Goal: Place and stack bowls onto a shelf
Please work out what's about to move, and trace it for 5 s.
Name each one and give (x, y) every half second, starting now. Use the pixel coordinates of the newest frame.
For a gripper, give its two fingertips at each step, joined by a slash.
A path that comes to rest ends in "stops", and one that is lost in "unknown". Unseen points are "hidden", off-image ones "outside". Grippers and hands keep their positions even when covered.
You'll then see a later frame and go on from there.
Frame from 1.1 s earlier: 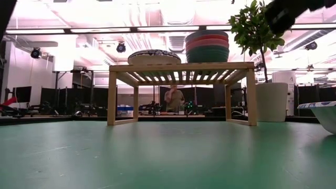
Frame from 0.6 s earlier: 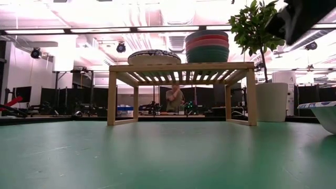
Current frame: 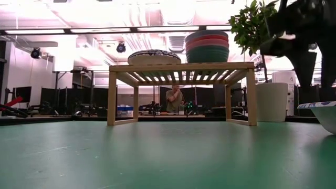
white paper bowl with blue pattern: (332, 117) (330, 117) (329, 110) (241, 20) (168, 1) (153, 36) (151, 54) (151, 58) stops
robot's left gripper: outside outside outside outside outside outside outside outside outside (89, 10)/(86, 4) (85, 9)/(83, 4)
robot's right gripper: (325, 88)/(308, 89) (325, 114)/(309, 113) (317, 106)/(317, 106) (217, 13)/(217, 13) outside (168, 32)/(168, 32) (168, 45)/(170, 46) (172, 32)/(175, 34) outside outside outside/(257, 3)

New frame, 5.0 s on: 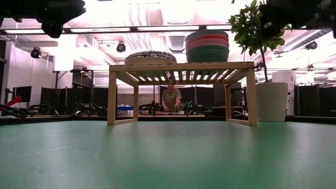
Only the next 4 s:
robot's left gripper: (85, 9)/(83, 4) (77, 14)/(77, 10) (80, 36)/(79, 33) (81, 48)/(81, 44) stops
robot's right gripper: outside/(257, 3) (283, 1)/(278, 4) (282, 24)/(277, 26) (273, 53)/(269, 55) (272, 61)/(269, 63) stops

